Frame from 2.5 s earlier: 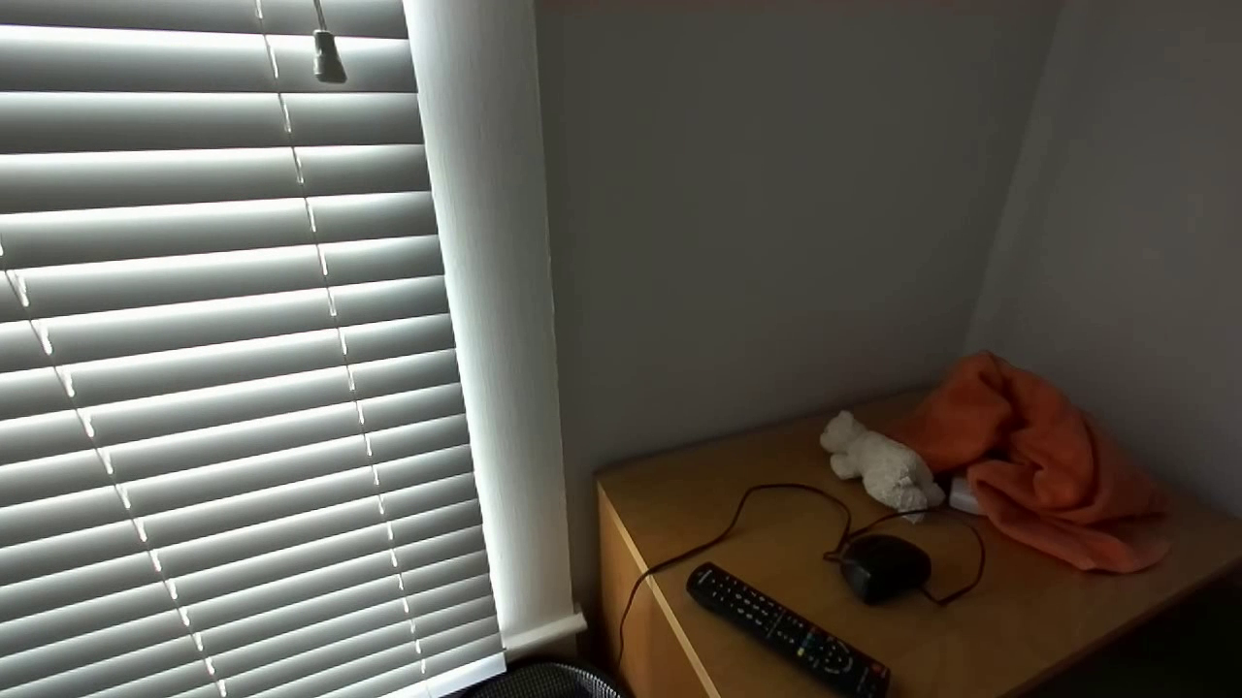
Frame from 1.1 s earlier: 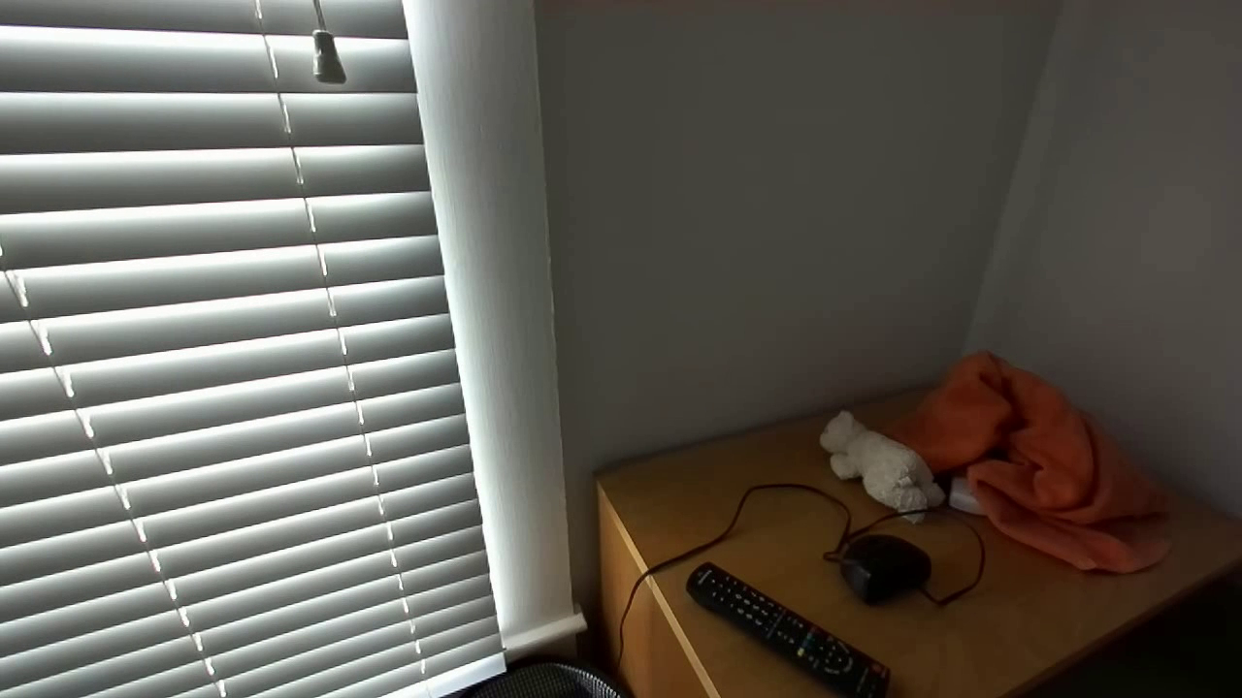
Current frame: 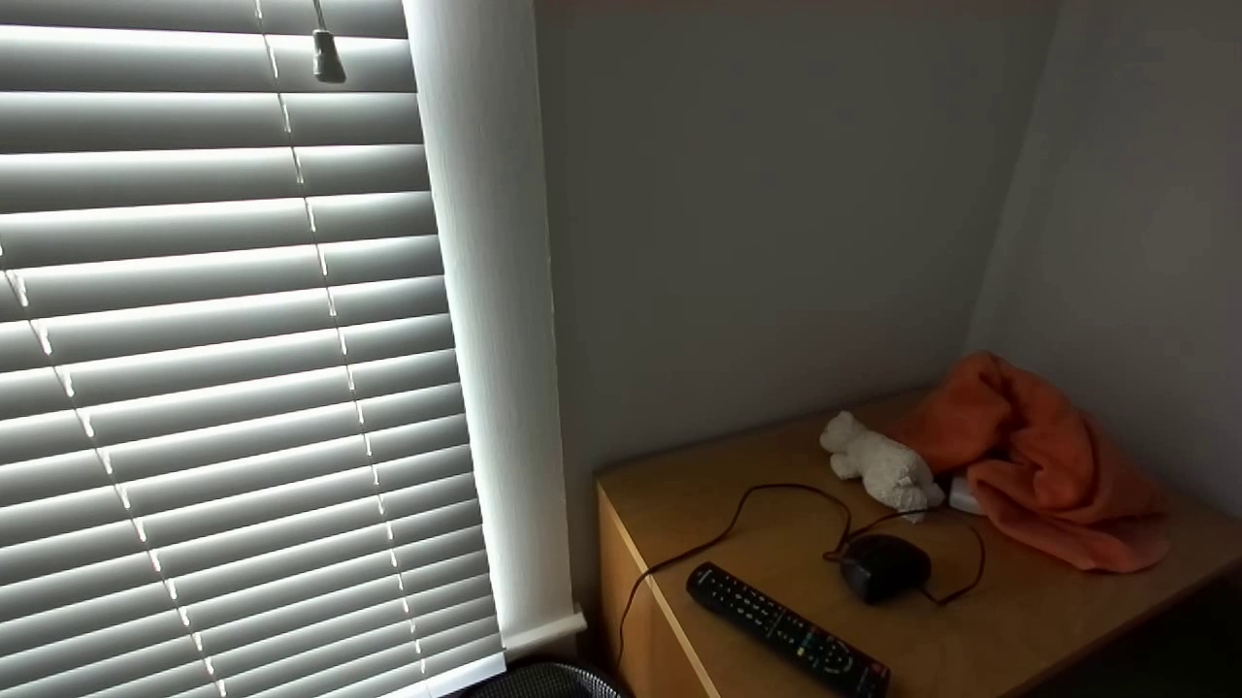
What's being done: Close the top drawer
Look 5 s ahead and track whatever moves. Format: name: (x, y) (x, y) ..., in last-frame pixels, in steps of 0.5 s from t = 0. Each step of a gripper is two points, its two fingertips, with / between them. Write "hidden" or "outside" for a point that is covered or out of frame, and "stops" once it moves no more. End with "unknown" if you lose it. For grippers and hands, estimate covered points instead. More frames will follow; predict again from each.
black robot gripper: outside outside outside outside outside outside outside outside (1164, 672)/(1180, 664) (1139, 664)/(1155, 654) (1131, 662)/(1147, 652)

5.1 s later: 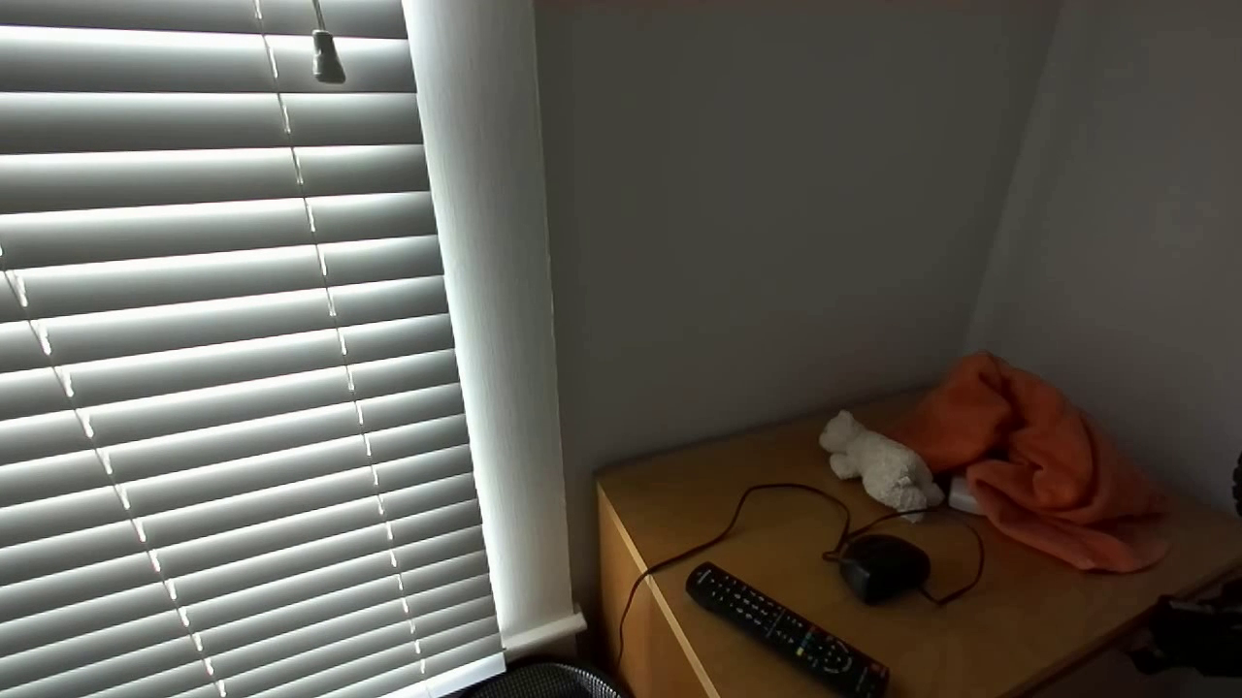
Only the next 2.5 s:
black robot gripper: (1129, 661)/(1145, 651) (1128, 661)/(1144, 651) (1136, 667)/(1152, 658) (1158, 683)/(1174, 673) outside outside

